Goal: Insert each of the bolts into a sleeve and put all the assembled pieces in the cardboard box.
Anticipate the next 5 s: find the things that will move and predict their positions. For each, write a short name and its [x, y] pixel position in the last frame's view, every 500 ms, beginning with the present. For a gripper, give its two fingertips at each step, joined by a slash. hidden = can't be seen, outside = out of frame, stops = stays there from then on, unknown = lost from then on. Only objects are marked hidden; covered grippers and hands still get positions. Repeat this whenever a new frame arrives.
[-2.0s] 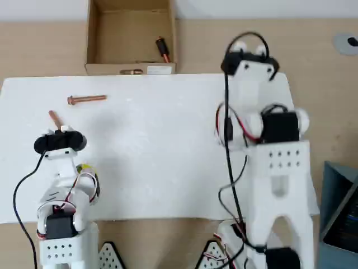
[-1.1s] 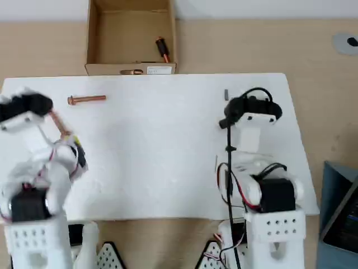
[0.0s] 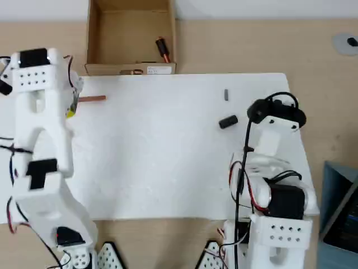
copper-coloured bolt: [87, 99] [87, 99] [87, 99] [87, 99] [85, 99] [76, 85] [75, 75] [84, 73] [83, 140] [95, 152] [96, 139]
black sleeve: [257, 151] [257, 151] [257, 151] [256, 152] [256, 152] [257, 148] [257, 146] [256, 146] [256, 143] [246, 134] hidden
left gripper: [74, 112]/[68, 117] [77, 98]/[70, 107] [79, 95]/[74, 104] [81, 96]/[76, 104] [80, 95]/[76, 102] [71, 80]/[68, 85] [71, 66]/[66, 71] [81, 56]/[74, 61] [82, 119]/[76, 122] [93, 136]/[87, 140] [93, 125]/[87, 129]
right gripper: [257, 156]/[260, 146] [257, 156]/[260, 146] [257, 156]/[260, 146] [256, 157]/[258, 147] [256, 157]/[259, 147] [258, 154]/[259, 143] [258, 152]/[259, 140] [258, 151]/[258, 140] [258, 149]/[258, 137] [248, 140]/[248, 129] [209, 147]/[211, 136]

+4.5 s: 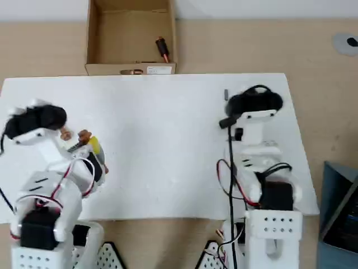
copper-coloured bolt: [95, 152] [96, 139] [98, 126] [104, 125] [110, 124] [114, 124] [116, 126] [120, 128] [121, 129] [121, 129] [129, 137]
black sleeve: [246, 134] hidden hidden hidden hidden [145, 145] stops
left gripper: [93, 136]/[87, 140] [93, 125]/[87, 129] [93, 114]/[87, 118] [99, 112]/[92, 117] [104, 110]/[97, 116] [108, 110]/[101, 116] [111, 112]/[103, 118] [114, 114]/[107, 120] [116, 115]/[108, 121] [117, 115]/[108, 122] [125, 124]/[117, 129]
right gripper: [248, 140]/[248, 129] [209, 147]/[211, 136] [171, 153]/[175, 143] [160, 152]/[165, 142] [149, 151]/[155, 141] [142, 150]/[149, 140] [142, 150]/[148, 140] [143, 150]/[149, 140] [144, 147]/[150, 137] [145, 146]/[151, 136] [143, 149]/[149, 139]

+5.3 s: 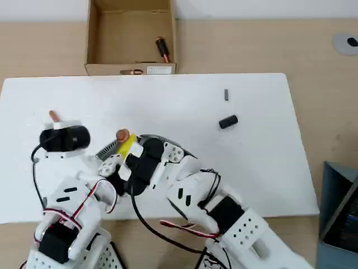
left gripper: [134, 134]/[125, 138] [137, 138]/[128, 141] [143, 135]/[124, 138] [133, 131]/[114, 132] [117, 140]/[102, 141] [100, 149]/[91, 151] [84, 159]/[79, 160] stops
right gripper: [143, 150]/[149, 140] [142, 152]/[148, 142] [142, 151]/[148, 141] [140, 147]/[145, 137] [148, 119]/[153, 110] [156, 91]/[161, 83] [164, 63]/[169, 56] [159, 60]/[167, 54] [154, 58]/[164, 52] [156, 61]/[169, 53] [158, 65]/[174, 55]

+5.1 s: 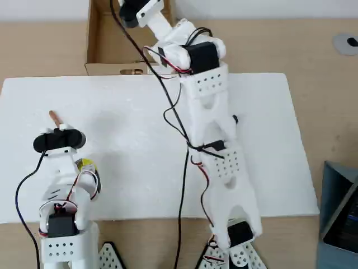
black sleeve: [228, 122] [228, 122] [228, 122] [228, 122] [228, 122] [228, 122] [228, 122] [230, 120] [235, 108] hidden hidden
right gripper: [159, 66]/[175, 55] [184, 77]/[201, 68] [210, 89]/[226, 80] [211, 108]/[231, 98] [215, 120]/[234, 108] [220, 126]/[234, 112] [223, 129]/[232, 115] [226, 128]/[231, 114] [232, 115]/[235, 103] [246, 112]/[248, 100] [257, 128]/[260, 117]

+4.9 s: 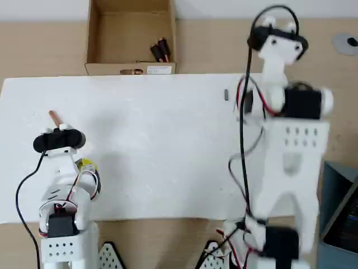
left gripper: [84, 159]/[79, 160] [70, 146]/[66, 149] [70, 129]/[60, 133] [65, 128]/[49, 131] [60, 127]/[37, 129] [58, 130]/[34, 132] [58, 135]/[34, 137] [57, 138]/[33, 139] [60, 132]/[34, 135] [67, 133]/[41, 138] [69, 132]/[47, 135]
right gripper: [256, 123]/[258, 112] [263, 151]/[266, 140] [268, 155]/[272, 145] stops

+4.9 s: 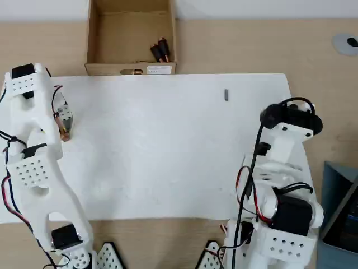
copper-coloured bolt: [60, 127] [58, 128] [56, 129] [56, 132] [59, 136] stops
left gripper: [69, 133]/[46, 135] [68, 128]/[53, 133] [68, 123]/[61, 130] [68, 122]/[67, 131] [71, 124]/[69, 135] [70, 113]/[65, 130] [71, 104]/[54, 123] [72, 122]/[42, 129] [70, 138]/[43, 133] [69, 146]/[50, 134] [69, 142]/[55, 131]

